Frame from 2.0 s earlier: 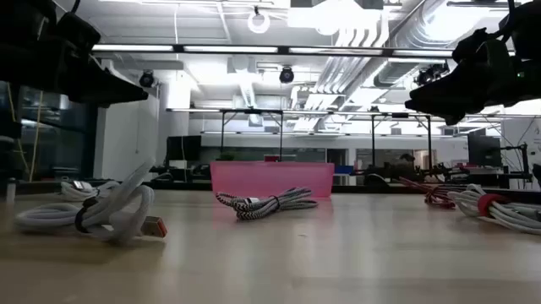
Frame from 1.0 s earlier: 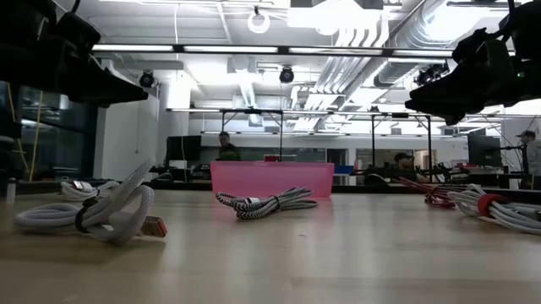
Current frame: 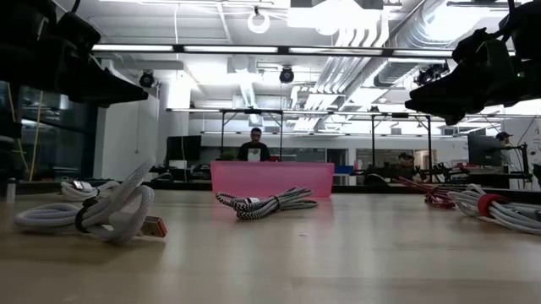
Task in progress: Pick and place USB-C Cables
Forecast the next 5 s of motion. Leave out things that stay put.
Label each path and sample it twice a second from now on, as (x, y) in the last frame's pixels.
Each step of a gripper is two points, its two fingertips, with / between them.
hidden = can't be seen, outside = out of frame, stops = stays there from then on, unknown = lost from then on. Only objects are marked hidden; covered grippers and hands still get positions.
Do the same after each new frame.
robot's right gripper: (409, 98)/(405, 107) (409, 98)/(405, 107) (409, 98)/(405, 107) (409, 98)/(405, 107) (409, 98)/(405, 107) (409, 98)/(405, 107) (408, 99)/(404, 107) (405, 59)/(402, 71) (401, 46)/(407, 54) (411, 56)/(422, 63) (418, 87)/(434, 93)

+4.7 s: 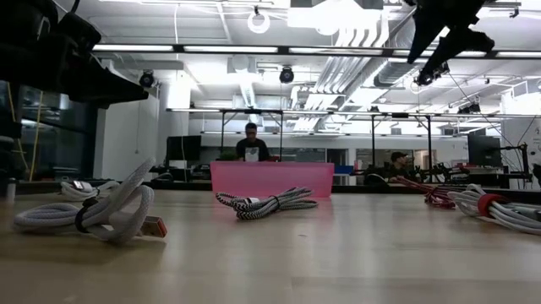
red coiled cable: (434, 193) (434, 193) (434, 193) (434, 193) (433, 193) (413, 172) (379, 138) (349, 119) (322, 123) (296, 127) (285, 137)
robot's right gripper: (408, 67)/(421, 75) (421, 97)/(438, 101) (420, 138)/(438, 139) (429, 171)/(447, 171) (425, 197)/(444, 198) (432, 198)/(435, 198) (385, 160)/(385, 160) (325, 89)/(325, 89) (295, 49)/(295, 49) (283, 105)/(283, 105) (281, 148)/(281, 148)

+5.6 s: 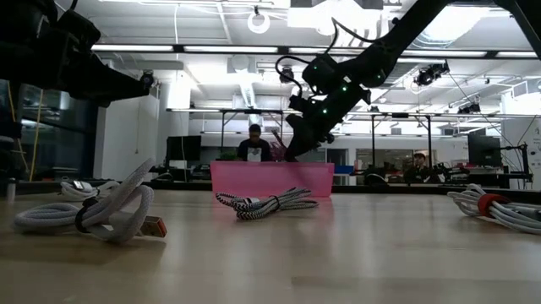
robot's left gripper: (148, 91)/(145, 88) (149, 91)/(146, 88) (149, 82)/(150, 76) (148, 66)/(152, 58) (127, 103)/(137, 96) (100, 145)/(115, 143) (87, 169)/(102, 172) (88, 183)/(103, 188) (84, 192)/(98, 199) (93, 196)/(96, 198) (108, 190)/(108, 190)
robot's right gripper: (286, 157)/(288, 157) (280, 145)/(286, 145) (274, 113)/(280, 114) (278, 93)/(284, 92) (283, 94)/(288, 93) (285, 96)/(290, 95) (285, 96)/(290, 95) (285, 97)/(290, 95) (285, 97)/(290, 95) (285, 97)/(290, 95) (287, 91)/(292, 90)

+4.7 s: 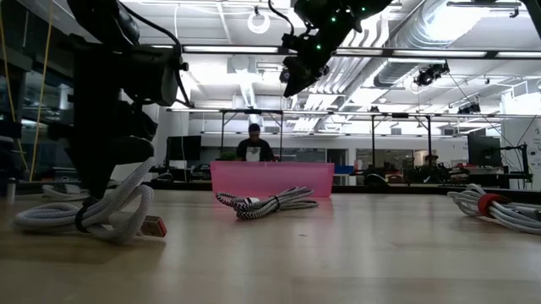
white coiled cable: (81, 193) (110, 178) (197, 132) (230, 104) (251, 119) hidden hidden hidden hidden hidden hidden
white cable with red strap: (498, 209) (498, 209) (498, 209) (498, 209) (498, 209) (498, 209) (498, 209) (498, 209) (498, 209) (498, 209) (475, 197)
robot's left gripper: (97, 197)/(97, 198) (127, 178)/(127, 178) (210, 128)/(210, 128) (241, 89)/(241, 89) (257, 117)/(257, 117) (263, 134)/(266, 134) (265, 124)/(268, 124) (266, 123)/(269, 123) (264, 123)/(267, 125) (264, 127)/(267, 128) (254, 128)/(257, 130)
robot's right gripper: (285, 97)/(290, 96) (291, 77)/(296, 76) (312, 45)/(317, 48) (324, 40)/(330, 48) (345, 44)/(354, 52) (370, 61)/(379, 67) (411, 89)/(418, 90) (446, 142)/(460, 148) (447, 147)/(477, 155) (482, 219)/(511, 217) (463, 205)/(466, 205)

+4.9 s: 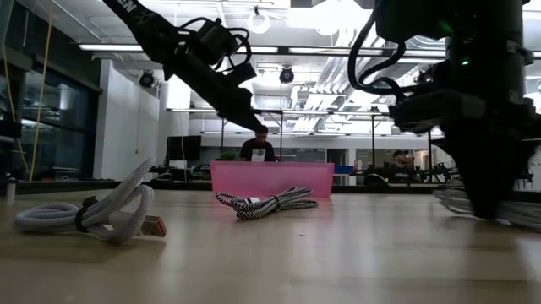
white cable with red strap: (491, 208) (411, 156) (313, 100) (308, 112) (305, 120) hidden hidden hidden hidden hidden hidden
grey braided cable with black strap: (93, 209) (93, 209) (93, 209) (93, 209) (93, 209) (93, 209) (93, 209) (93, 209) (93, 209) (118, 205) (176, 161)
robot's left gripper: (260, 130)/(262, 132) (234, 115)/(236, 117) (216, 124)/(217, 125) (215, 122)/(214, 122) (212, 113)/(208, 111) (205, 105)/(197, 100) (178, 96)/(160, 81) (151, 150)/(114, 139) (108, 226)/(49, 226) (125, 231)/(110, 233) (188, 161)/(188, 161)
robot's right gripper: (481, 217)/(484, 217) (393, 158)/(395, 158) (305, 99)/(306, 100) (299, 91)/(300, 92) (296, 134)/(298, 134) (293, 142)/(300, 143) (291, 97)/(299, 100) (301, 59)/(309, 65) (302, 64)/(310, 70) (302, 64)/(310, 71) (298, 57)/(304, 66)

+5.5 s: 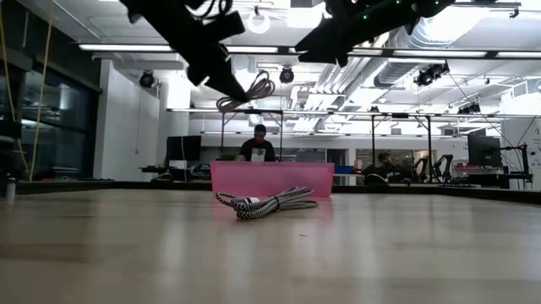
grey braided cable with black strap: (246, 93) (252, 116) (256, 130) hidden hidden hidden hidden hidden hidden hidden hidden
black-and-white braided cable: (266, 203) (266, 203) (266, 203) (266, 203) (266, 203) (266, 203) (266, 203) (267, 203) (259, 172) (250, 133) (240, 94)
robot's left gripper: (247, 100)/(247, 100) (255, 104)/(255, 104) (255, 147)/(256, 147) (254, 147)/(257, 149) (242, 102)/(244, 102) (224, 67)/(225, 63) (202, 53)/(201, 45) (184, 53)/(180, 43) (149, 95)/(142, 87) (139, 100)/(131, 95) (153, 87)/(147, 84)
robot's right gripper: (295, 51)/(298, 60) (293, 45)/(294, 57) (297, 44)/(296, 57) (301, 52)/(295, 62) (296, 91)/(282, 98) (285, 144)/(266, 147) (284, 189)/(263, 188) (285, 197)/(265, 195) (276, 213)/(266, 212) (250, 182)/(250, 182) (234, 96)/(234, 96)

